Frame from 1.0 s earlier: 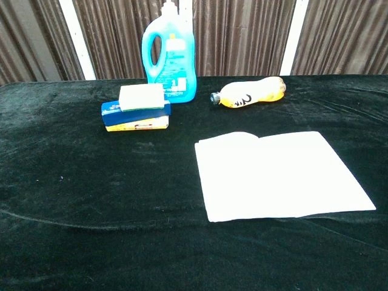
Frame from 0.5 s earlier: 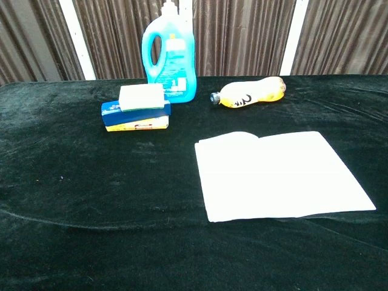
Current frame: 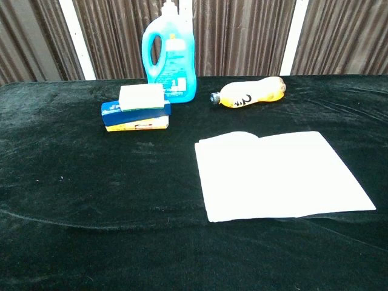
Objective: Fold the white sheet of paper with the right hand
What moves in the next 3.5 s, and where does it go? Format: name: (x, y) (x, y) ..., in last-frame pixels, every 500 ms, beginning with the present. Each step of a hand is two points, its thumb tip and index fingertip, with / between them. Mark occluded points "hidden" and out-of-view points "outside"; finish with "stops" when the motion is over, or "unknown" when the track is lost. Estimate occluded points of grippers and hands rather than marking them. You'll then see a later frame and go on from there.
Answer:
white paper booklet: (279, 176) (279, 176) (279, 176) (279, 176) (279, 176) (279, 169) (288, 154) (301, 148)
white robot hand with orange fingertips: outside (333, 217)/(294, 132) (285, 215)/(259, 141) (267, 218)/(253, 152) (252, 222)/(246, 159) (246, 208)/(246, 150) (263, 176)/(268, 117) (290, 162)/(290, 97)

